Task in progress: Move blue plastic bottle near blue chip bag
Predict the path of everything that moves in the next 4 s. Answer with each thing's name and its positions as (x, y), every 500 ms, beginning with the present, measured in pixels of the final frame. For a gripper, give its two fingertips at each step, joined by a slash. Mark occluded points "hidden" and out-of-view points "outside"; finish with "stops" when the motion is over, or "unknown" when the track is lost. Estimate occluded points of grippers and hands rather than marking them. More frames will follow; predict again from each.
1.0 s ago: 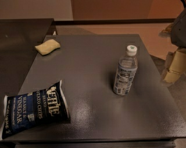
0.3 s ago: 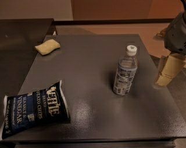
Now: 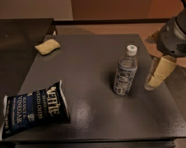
clear plastic bottle with blue label: (126, 72) (126, 72) (126, 72) (124, 73) (121, 73) (110, 75) (99, 77) (89, 79) (79, 82)
robot gripper: (148, 88)/(146, 40) (140, 87)/(139, 42) (134, 88)/(133, 44) (126, 83)/(128, 52) (117, 78)/(124, 59) (106, 81)/(112, 61) (96, 83)/(101, 63) (86, 85)/(89, 64) (76, 87)/(78, 65)

